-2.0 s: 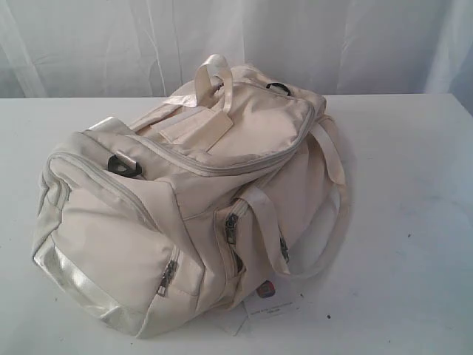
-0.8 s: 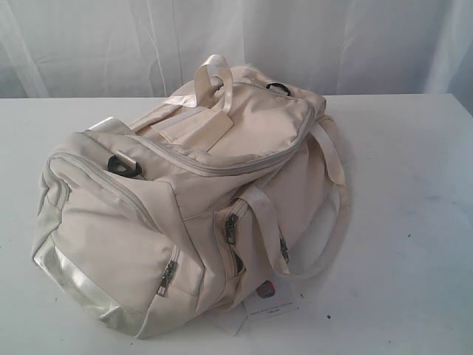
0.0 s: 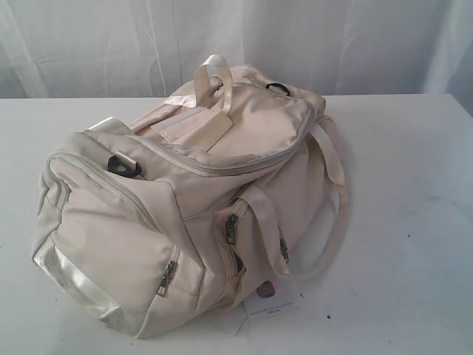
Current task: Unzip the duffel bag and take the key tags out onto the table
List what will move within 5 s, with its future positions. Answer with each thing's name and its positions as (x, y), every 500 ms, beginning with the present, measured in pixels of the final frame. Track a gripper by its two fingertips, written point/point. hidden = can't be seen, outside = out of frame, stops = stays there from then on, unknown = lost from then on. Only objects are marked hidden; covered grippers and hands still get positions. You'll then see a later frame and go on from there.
cream duffel bag: (186, 201) (186, 201) (186, 201) (186, 201) (186, 201) (186, 201) (186, 201) (186, 201) (173, 209) (159, 217) (157, 218)
robot's left gripper: outside outside outside (164, 57)/(166, 56) (221, 62)/(223, 61) (226, 94)/(246, 78) (210, 77)/(211, 77) (216, 155)/(246, 193) (174, 207)/(177, 214) (67, 227)/(67, 237) (98, 186)/(115, 226)
robot's right gripper: outside outside outside (380, 57)/(380, 57) (401, 80)/(401, 80) (398, 79)/(398, 79) (394, 79)/(394, 79) (372, 83)/(372, 83) (370, 83)/(370, 83) (366, 81)/(366, 81) (358, 79)/(358, 79)

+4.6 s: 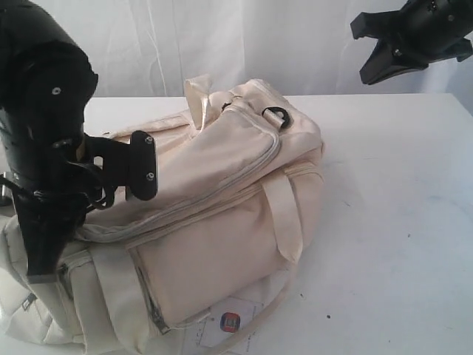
robot's left gripper: (64, 230)/(64, 239) (103, 163)/(124, 204) (103, 62)/(130, 88) (140, 91)/(172, 116) (182, 81)/(213, 102) (199, 82)/(201, 84) (168, 49)/(171, 51) (169, 62)/(171, 64) (173, 63)/(175, 65) (168, 56)/(171, 58) (163, 58)/(165, 60)
robot's right gripper: (362, 80)/(362, 80) (356, 78)/(356, 78) (352, 75)/(352, 75) (335, 75)/(335, 75) (320, 74)/(320, 74) (321, 78)/(321, 78) (284, 25)/(284, 25) (227, 47)/(249, 59) (211, 64)/(236, 81) (226, 93)/(240, 103) (234, 80)/(235, 81)

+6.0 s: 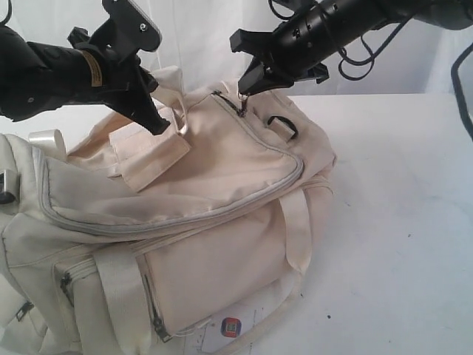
robot's left gripper: (159, 83)/(161, 85) (158, 86)/(160, 88) (157, 89)/(159, 91) (157, 89)/(159, 91) (156, 87)/(158, 89) (150, 58)/(153, 59) (147, 41)/(149, 42) (107, 52)/(136, 62) (107, 60)/(140, 79) (182, 110)/(199, 121) (219, 124)/(235, 136)
robot's right gripper: (239, 92)/(240, 92) (263, 109)/(264, 109) (287, 129)/(288, 129) (328, 152)/(329, 152) (354, 166)/(356, 166) (348, 163)/(350, 163) (336, 176)/(337, 176) (339, 188)/(340, 188) (339, 190)/(341, 189) (337, 195)/(341, 194) (319, 164)/(365, 150)

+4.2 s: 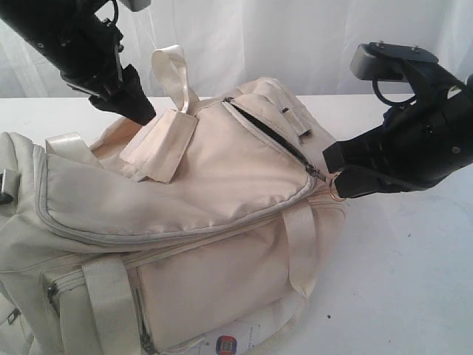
robot's left gripper: (132, 98)/(155, 117) (187, 112)/(203, 122) (254, 163)/(272, 182) (339, 179)/(378, 194) (310, 198)/(359, 204) (291, 201)/(337, 210) (288, 182)/(333, 188) (291, 193)/(336, 196) (293, 196)/(338, 197) (300, 195)/(346, 196) (305, 202)/(336, 203)
robot's right gripper: (338, 190)/(339, 190) (328, 221)/(354, 214) (346, 106)/(399, 91) (365, 109)/(415, 104) (355, 110)/(404, 108) stops

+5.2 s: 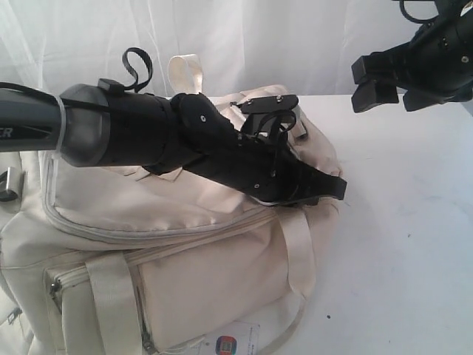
robot's left gripper: (313, 197)/(324, 197) (318, 195)/(323, 196) (316, 199)/(322, 200) (315, 198)/(322, 199) (315, 201)/(321, 202) (304, 223)/(310, 225) (236, 236)/(241, 240) (13, 243)/(20, 248) outside outside outside
robot's right gripper: (353, 107)/(401, 106) (324, 118)/(367, 117) (301, 129)/(339, 133) (278, 152)/(304, 158) (291, 149)/(294, 149) (297, 149)/(300, 149) (299, 147)/(302, 148) (300, 147)/(303, 148) (299, 149)/(302, 150) (293, 106)/(325, 106) (211, 139)/(222, 116)

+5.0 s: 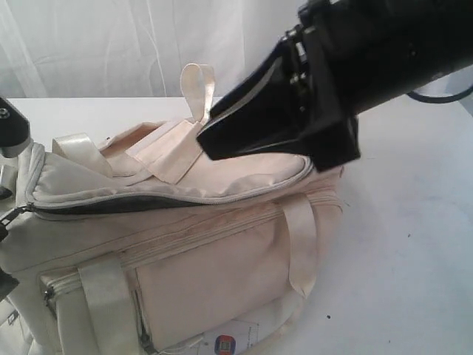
robot's left gripper: outside outside/(1, 239) outside/(2, 239) (3, 230)/(9, 235) outside outside outside/(2, 177) outside/(7, 183) outside outside outside
robot's right gripper: (211, 139)/(222, 116) (125, 210)/(136, 157) (127, 229)/(136, 174) (114, 238)/(123, 204) (116, 237)/(117, 233) (118, 240)/(119, 237) (118, 240)/(119, 237) (115, 235)/(116, 232) (111, 268)/(127, 219) (39, 259)/(59, 203) (46, 242)/(50, 229)

